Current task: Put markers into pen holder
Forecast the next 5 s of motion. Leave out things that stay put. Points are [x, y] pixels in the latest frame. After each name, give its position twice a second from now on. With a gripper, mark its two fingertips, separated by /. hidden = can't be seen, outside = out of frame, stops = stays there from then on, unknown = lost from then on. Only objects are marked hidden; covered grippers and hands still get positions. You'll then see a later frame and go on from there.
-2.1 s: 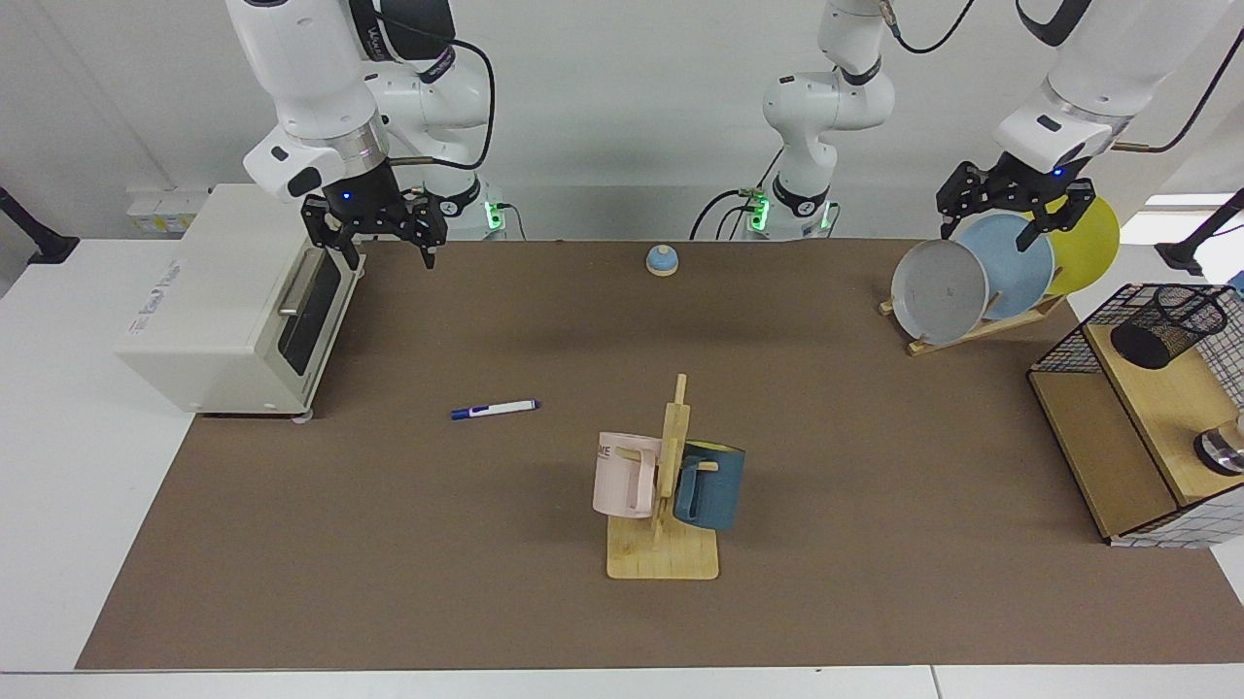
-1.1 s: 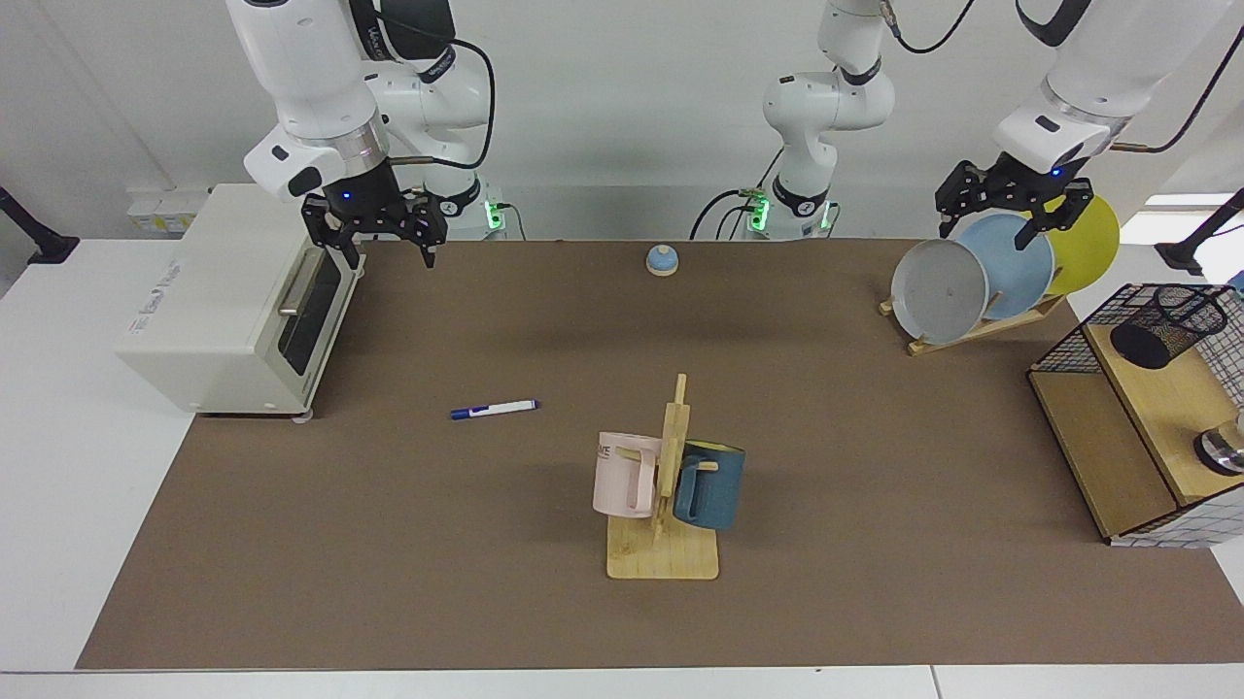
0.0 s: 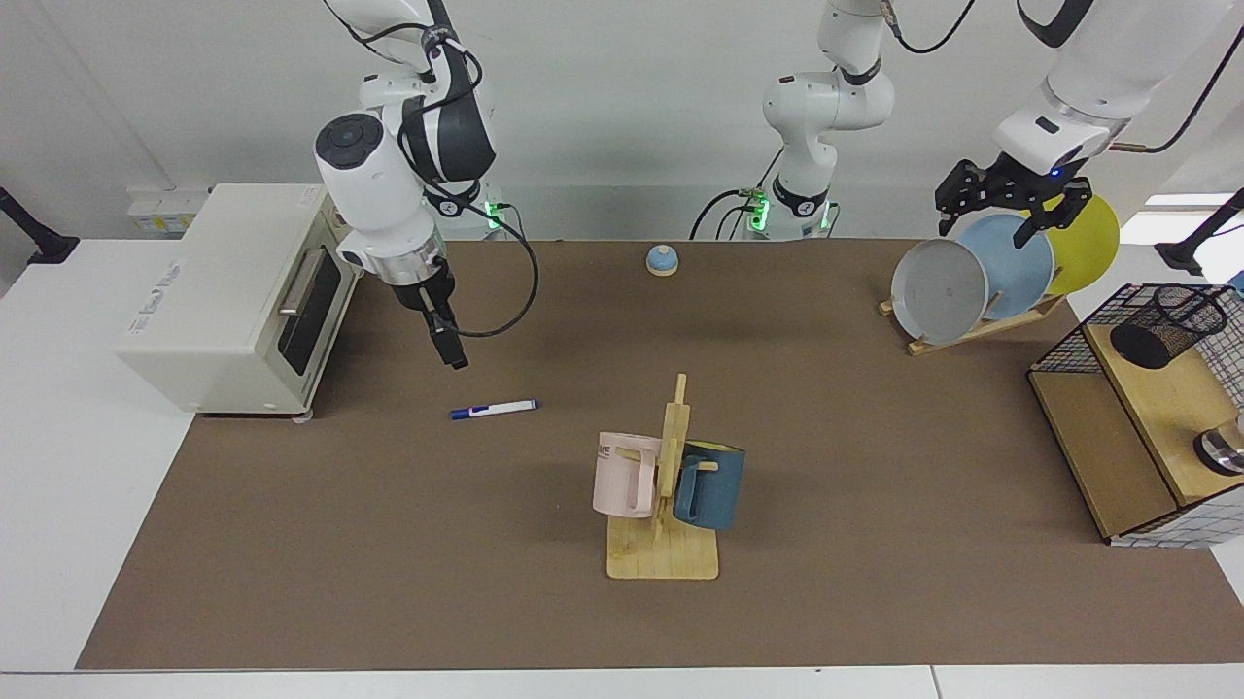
white marker with blue cap: [494, 408] [494, 408] [494, 408] [496, 408] [495, 405] [490, 383] [485, 303] [523, 237] [624, 207] [681, 216] [724, 232]
robot's left gripper: [945, 231]/[1014, 242] [943, 231]/[1012, 242] [943, 231]/[1012, 242] [943, 231]/[1012, 241] [942, 231]/[1011, 241] [942, 230]/[1011, 241] [942, 230]/[1010, 241] [939, 230]/[1008, 241] [891, 224]/[957, 249] [836, 212]/[877, 259] [766, 210]/[786, 255]
robot's right gripper: [450, 322]/[461, 365] [463, 351]/[464, 396] [475, 383]/[476, 425] [478, 386]/[478, 427] [480, 406]/[480, 413] [477, 387]/[478, 395] [464, 298]/[465, 306] [504, 243]/[506, 250] [616, 205]/[617, 211] [661, 225]/[662, 232] [708, 236]/[708, 244]

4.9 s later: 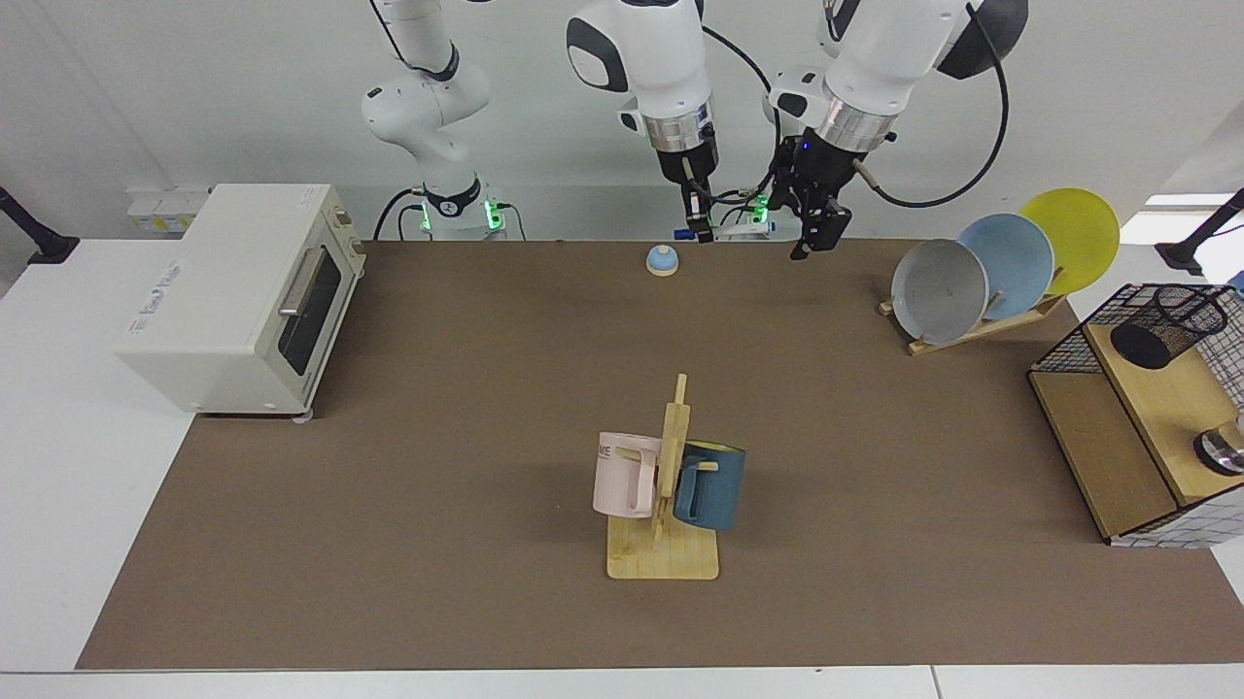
white marker with blue cap: [723, 231] [726, 236] [725, 241] [723, 247] [724, 249] [756, 263] [831, 284] [938, 291] [1106, 254] [1223, 242] hidden
robot's left gripper: [776, 211]/[801, 257] [741, 226]/[753, 262] [736, 239]/[740, 251] [733, 243]/[736, 253] [732, 245]/[736, 255] [758, 257]/[763, 266] [834, 276]/[841, 285] [945, 280]/[954, 287] [1144, 222]/[1157, 227] outside outside
robot's right gripper: [704, 232]/[705, 239] [710, 240]/[710, 247] [709, 244]/[709, 252] [708, 246]/[708, 258] [705, 221]/[707, 262] [614, 230]/[641, 267] [458, 282]/[509, 304] [409, 259]/[471, 269] [388, 241]/[453, 245] [372, 243]/[439, 244] [363, 245]/[430, 247]

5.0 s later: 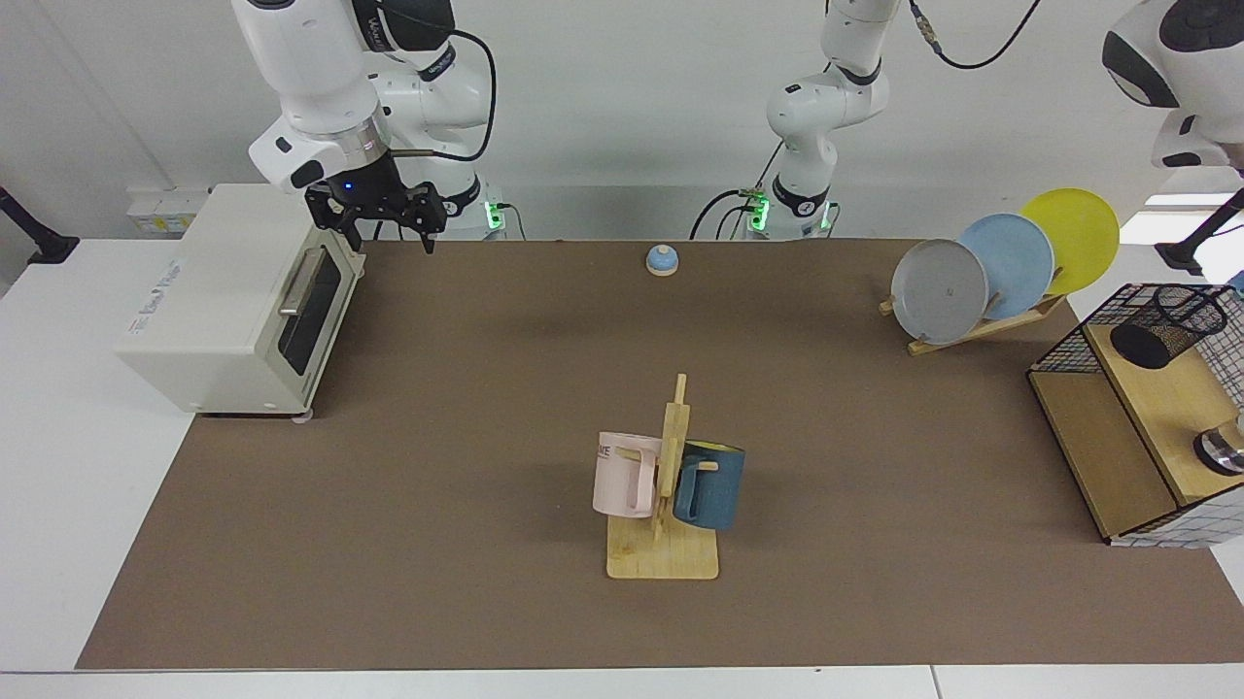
white marker with blue cap: hidden hidden [1242, 303] [1225, 295] [1204, 295] [1200, 297] [1208, 297] [1214, 302] [1215, 306] [1208, 309] [1204, 312]
robot's left gripper: outside outside outside outside [1235, 276]/[1241, 286] [1221, 282]/[1226, 293] [1227, 288]/[1233, 298] [1237, 289]/[1242, 298] outside [1235, 293]/[1241, 302] [1219, 298]/[1225, 307]

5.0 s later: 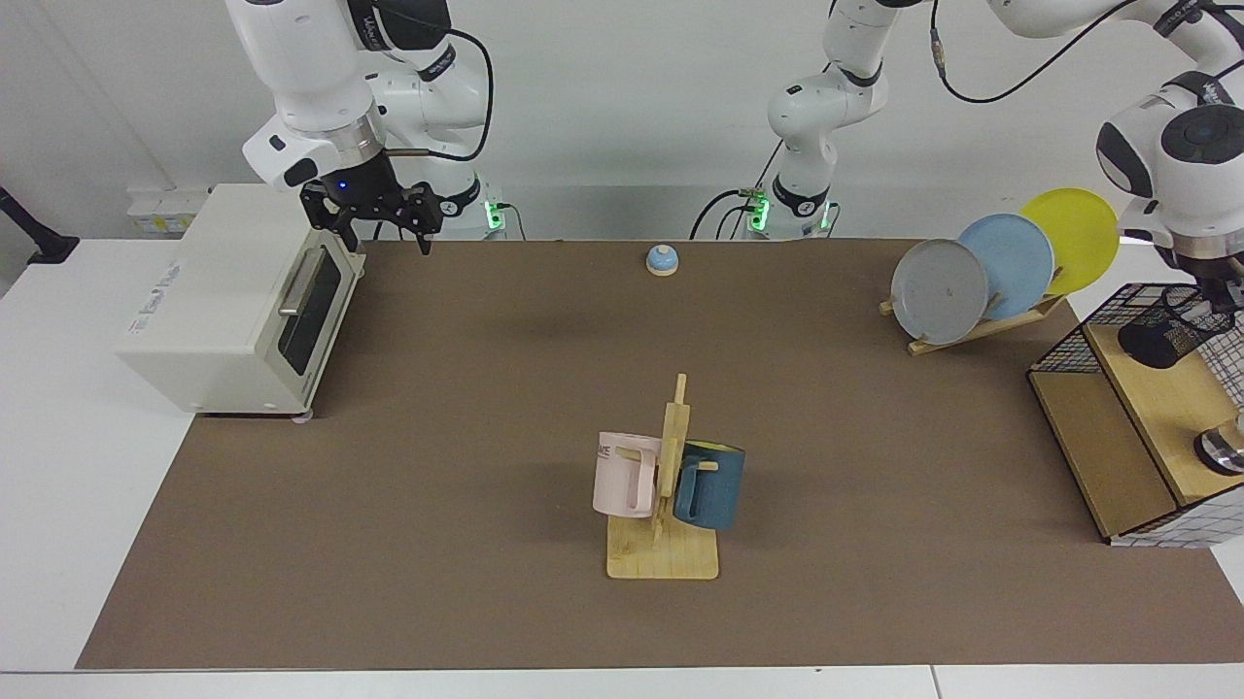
robot's left gripper: [1216, 299]/[1223, 308] [1212, 298]/[1218, 307] [1206, 288]/[1226, 314] [1222, 282]/outside [1242, 257]/outside [1168, 241]/[1206, 267] [1034, 221]/[1089, 249] [917, 218]/[985, 238] [900, 219]/[968, 238] [901, 221]/[970, 240] [887, 222]/[957, 238]

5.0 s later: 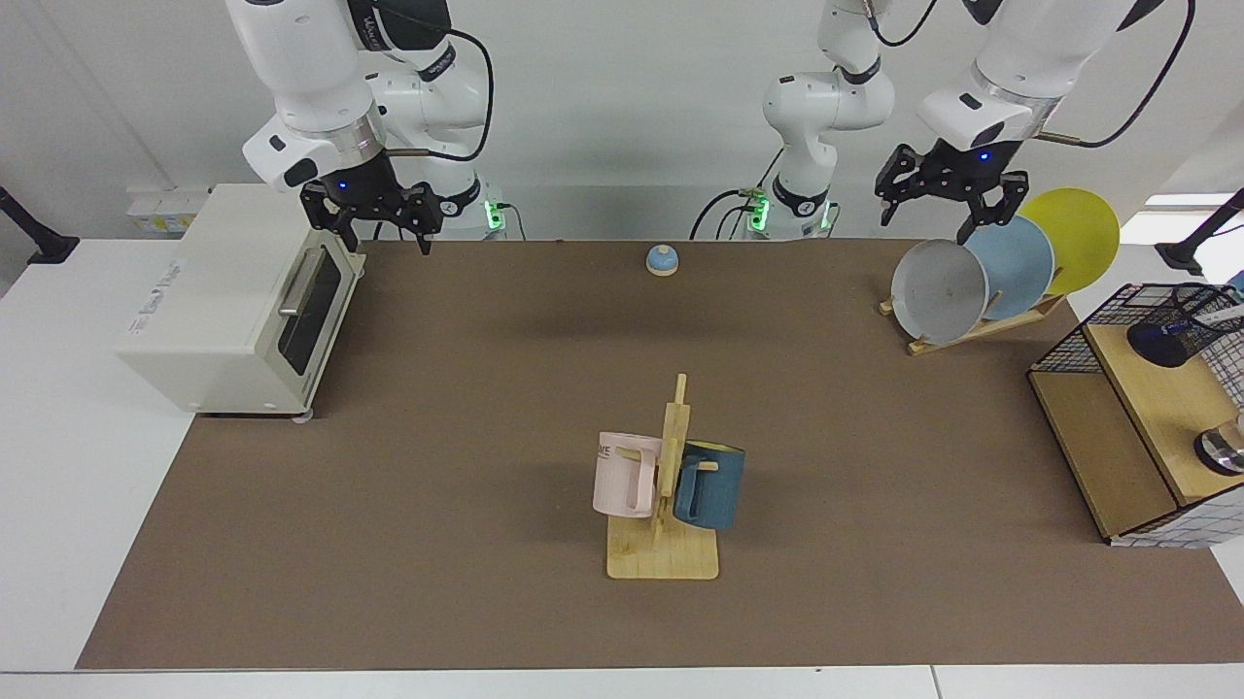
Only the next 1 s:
robot's left gripper: [887, 222]/[957, 238] [903, 227]/[973, 235] [916, 228]/[985, 235]

